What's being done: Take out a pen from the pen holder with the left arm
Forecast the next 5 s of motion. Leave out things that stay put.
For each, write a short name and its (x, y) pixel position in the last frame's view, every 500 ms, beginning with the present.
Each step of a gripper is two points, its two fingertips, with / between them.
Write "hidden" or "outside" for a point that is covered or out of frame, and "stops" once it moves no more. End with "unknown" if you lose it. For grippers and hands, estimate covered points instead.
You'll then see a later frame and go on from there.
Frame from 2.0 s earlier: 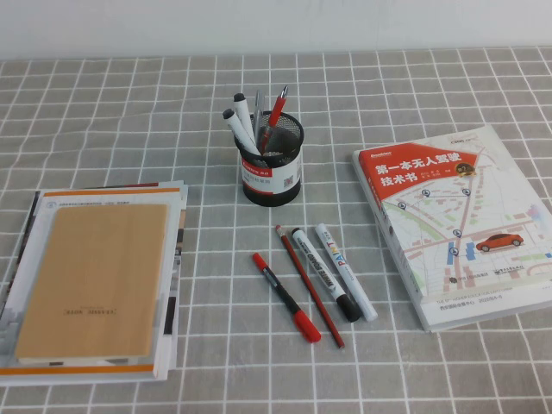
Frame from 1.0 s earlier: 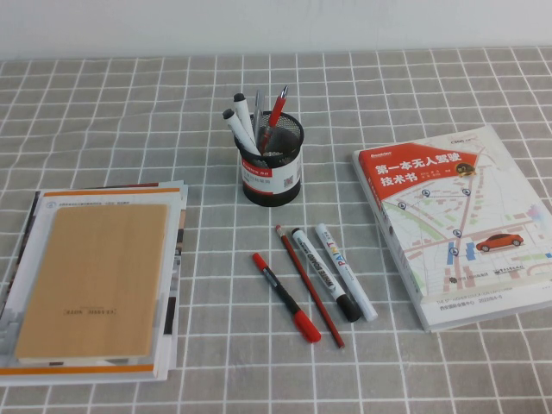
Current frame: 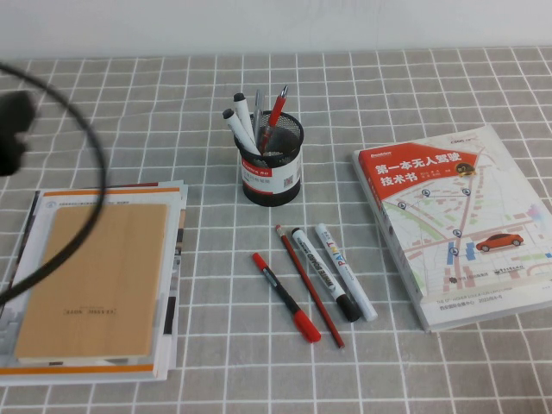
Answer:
white marker with black cap: (249, 148) (249, 148) (249, 148) (250, 148) (251, 148) (251, 146) (253, 127) (249, 80) (192, 161) (187, 251) (197, 272)
black robot gripper: (31, 103)/(19, 160) (179, 86)/(167, 116) (221, 97)/(207, 121) (229, 113)/(223, 138) (238, 115)/(231, 137) (240, 114)/(233, 129) (237, 91)/(231, 103) (231, 36)/(224, 48) (188, 98)/(178, 110) (187, 191)/(175, 201) (198, 214)/(187, 223)

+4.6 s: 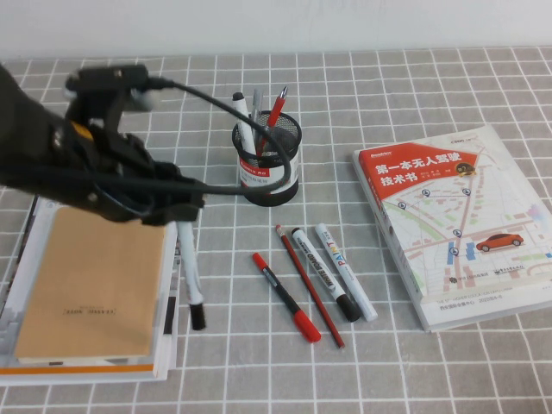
white marker with black cap: (190, 268) (199, 273) (208, 278) (223, 279) (223, 287) stops
black robot gripper: (190, 210)/(178, 219) (200, 215)/(189, 224) (210, 221)/(200, 229) (231, 224)/(220, 233) (240, 232)/(225, 241) (229, 184)/(220, 206) (158, 117)/(160, 171) (100, 242)/(86, 338) (74, 374)/(59, 412) (36, 354)/(17, 412) outside

